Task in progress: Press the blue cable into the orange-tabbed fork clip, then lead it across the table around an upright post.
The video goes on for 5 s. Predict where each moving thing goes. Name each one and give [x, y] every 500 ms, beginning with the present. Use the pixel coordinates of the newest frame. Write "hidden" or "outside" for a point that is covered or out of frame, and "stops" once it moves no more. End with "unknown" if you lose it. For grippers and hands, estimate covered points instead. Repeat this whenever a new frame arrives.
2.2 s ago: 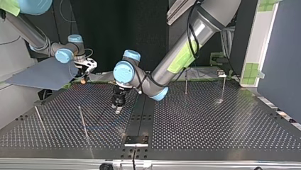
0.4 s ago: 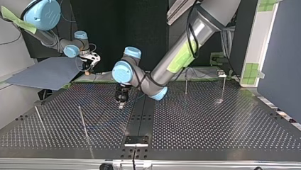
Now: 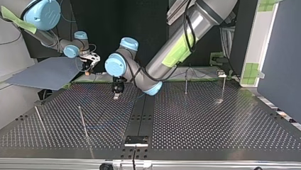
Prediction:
robot's left gripper: [116, 96] [115, 95] [109, 106] [103, 105] [99, 102] [102, 105] [108, 104] [114, 104] [114, 104] [120, 99] [118, 98]

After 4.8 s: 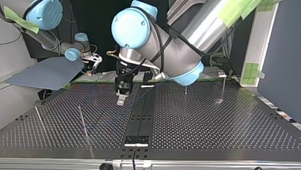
robot's left gripper: [120, 100] [120, 96] [127, 90] [136, 80] [137, 73] [143, 63] [150, 51] [157, 41] [163, 33] [160, 37] [161, 39]

